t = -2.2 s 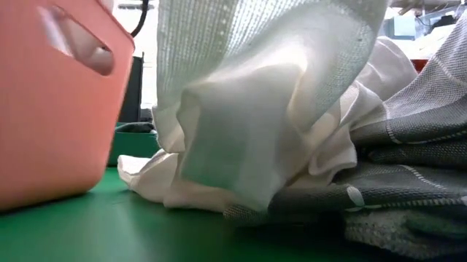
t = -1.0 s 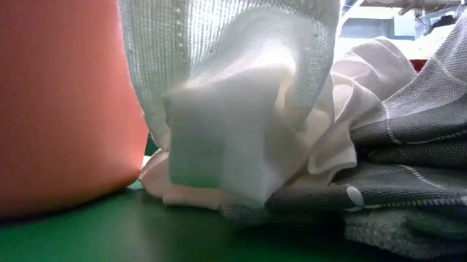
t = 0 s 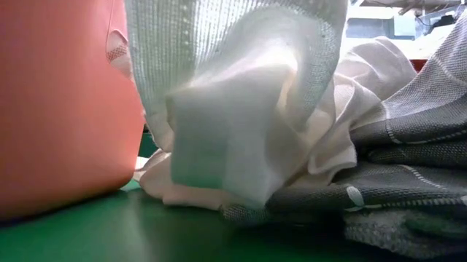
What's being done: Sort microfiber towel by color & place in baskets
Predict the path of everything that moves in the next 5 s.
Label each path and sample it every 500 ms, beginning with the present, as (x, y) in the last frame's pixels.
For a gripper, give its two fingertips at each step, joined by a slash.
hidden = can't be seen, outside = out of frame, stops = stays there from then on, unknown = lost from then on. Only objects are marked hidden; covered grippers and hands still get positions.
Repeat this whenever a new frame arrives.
red microfiber towel: (417, 73) (417, 73) (417, 73) (417, 73) (413, 68) (354, 40) hidden hidden hidden hidden hidden
black robot gripper: outside outside outside (407, 58)/(379, 61) (383, 57)/(369, 58) outside outside outside outside outside outside

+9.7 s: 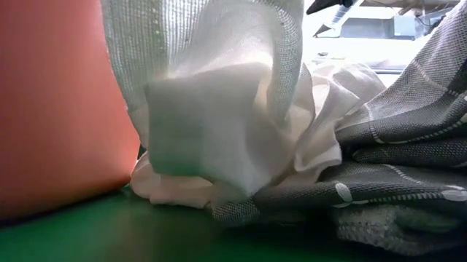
black robot gripper: (306, 12)/(308, 15) (306, 12)/(308, 15) (306, 12)/(307, 14) (304, 10)/(306, 12) (302, 7)/(303, 9) (301, 4)/(302, 6) stops

